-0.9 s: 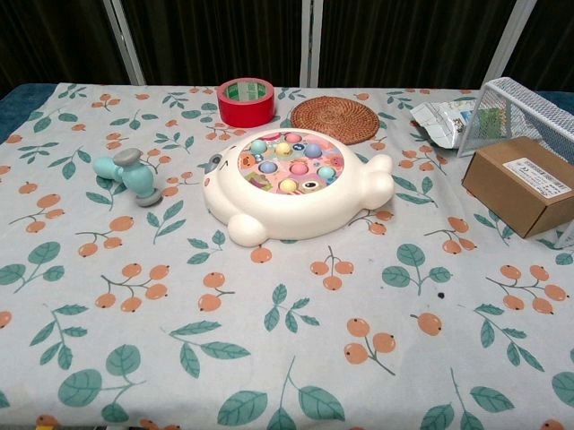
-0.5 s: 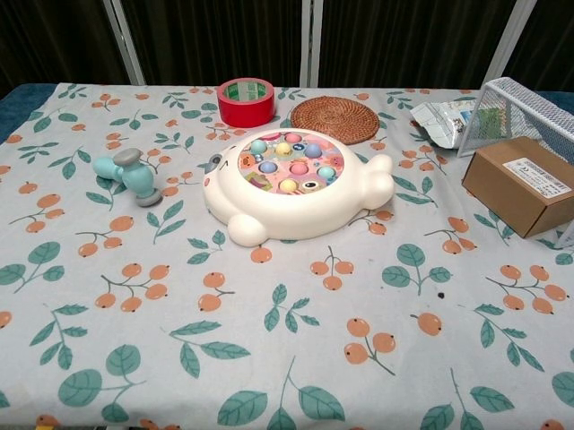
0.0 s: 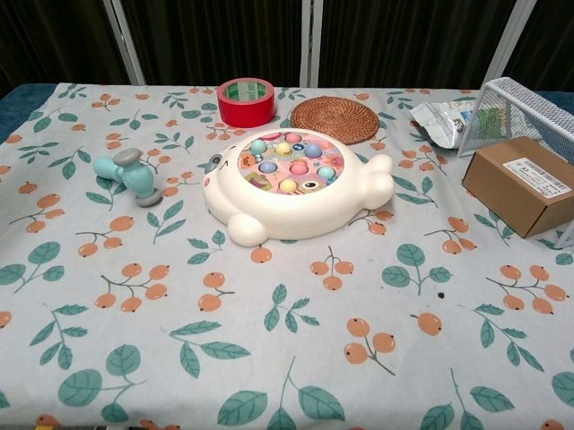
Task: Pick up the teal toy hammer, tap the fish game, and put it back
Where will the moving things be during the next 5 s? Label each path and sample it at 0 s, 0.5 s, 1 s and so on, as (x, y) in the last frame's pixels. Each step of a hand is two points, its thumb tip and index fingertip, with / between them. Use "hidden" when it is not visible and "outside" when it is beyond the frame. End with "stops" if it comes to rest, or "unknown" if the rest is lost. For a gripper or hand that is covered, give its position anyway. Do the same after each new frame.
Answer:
teal toy hammer: (129, 175) (129, 175) (129, 175) (129, 175) (129, 175) (129, 174) (117, 152) (116, 123) (173, 95) (231, 109) (239, 116)
five-fingered robot hand: outside (72, 167)/(107, 129) (109, 176)/(137, 147) (122, 183)/(143, 160) (122, 181)/(144, 160) (123, 180)/(145, 160) (112, 160)/(124, 137) (119, 130)/(124, 107) (180, 101)/(177, 69) (240, 115)/(237, 90) (249, 122)/(245, 99)

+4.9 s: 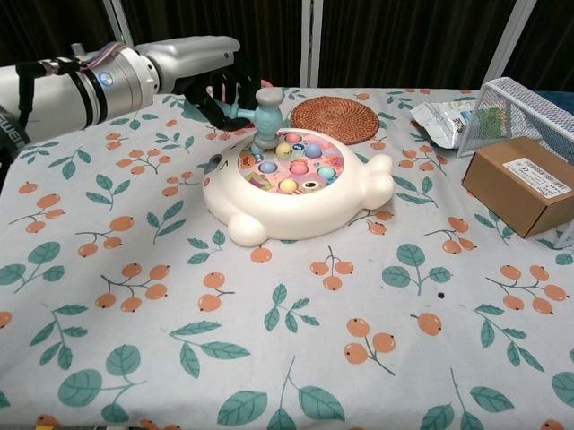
teal toy hammer: (239, 116) (238, 118) (236, 121) (235, 130) (222, 134) (154, 123) (145, 150) (140, 167) stops
five-fingered robot hand: (249, 122)/(246, 99) (248, 124)/(244, 102) (246, 128)/(243, 106) (245, 137)/(243, 113) (232, 140)/(229, 117) (164, 129)/(159, 107) (152, 156)/(149, 136) (142, 174)/(145, 154) (116, 160)/(127, 134) outside outside

